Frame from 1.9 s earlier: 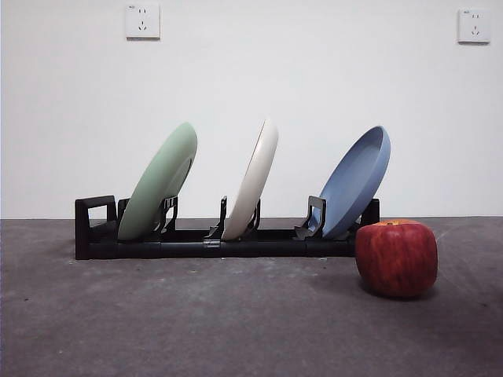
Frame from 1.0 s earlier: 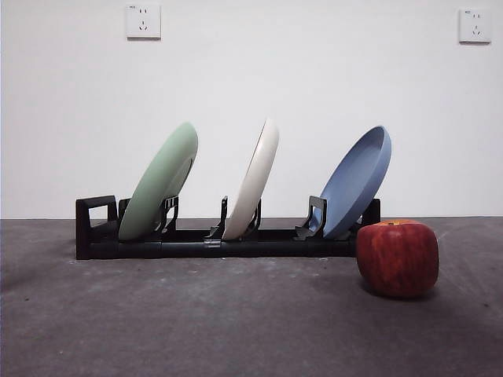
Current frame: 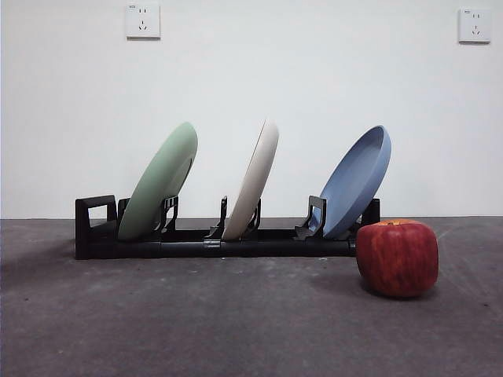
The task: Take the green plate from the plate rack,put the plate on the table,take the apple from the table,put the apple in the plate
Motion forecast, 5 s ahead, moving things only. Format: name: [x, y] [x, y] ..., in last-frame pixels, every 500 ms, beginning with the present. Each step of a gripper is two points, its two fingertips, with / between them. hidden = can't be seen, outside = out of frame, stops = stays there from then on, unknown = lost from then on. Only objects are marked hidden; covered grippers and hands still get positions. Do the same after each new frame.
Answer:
green plate: [158, 181] [158, 181] [158, 181] [158, 181] [158, 181] [158, 181] [158, 181] [166, 172] [182, 9] hidden [193, 218]
left gripper: outside outside outside [155, 83]/[187, 69] [168, 127]/[201, 117] [165, 127]/[199, 118] [174, 137]/[200, 134] [195, 132]/[205, 133] outside outside [253, 196]/[262, 206]

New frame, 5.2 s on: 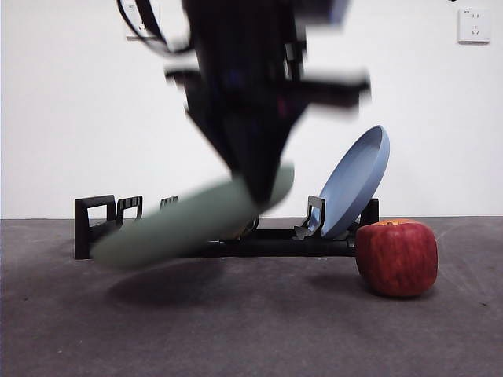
green plate: [193, 218] [183, 274] [187, 278] stops
red apple: [397, 258] [397, 258] [397, 258] [397, 258] [397, 258] [397, 258] [392, 248] [304, 172] [193, 170] [202, 233] [199, 247]
left gripper: [253, 196]/[262, 206] [233, 282]/[250, 304] [231, 284]/[261, 322] outside outside outside outside outside outside outside outside
right gripper: outside outside outside outside [405, 137]/[483, 154] [369, 212]/[443, 219] [356, 238]/[428, 239] [273, 155]/[337, 160] [160, 160]/[228, 162] [169, 229]/[233, 221] [163, 240]/[231, 232]

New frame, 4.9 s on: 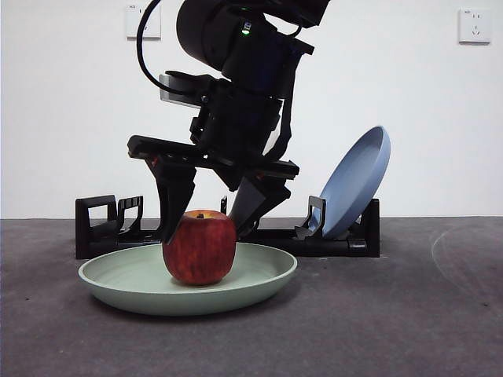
red apple: [200, 247] [193, 248] stops
right gripper: [165, 243]/[231, 234] [152, 216]/[234, 218] [169, 117]/[251, 134] outside outside outside outside outside outside outside outside

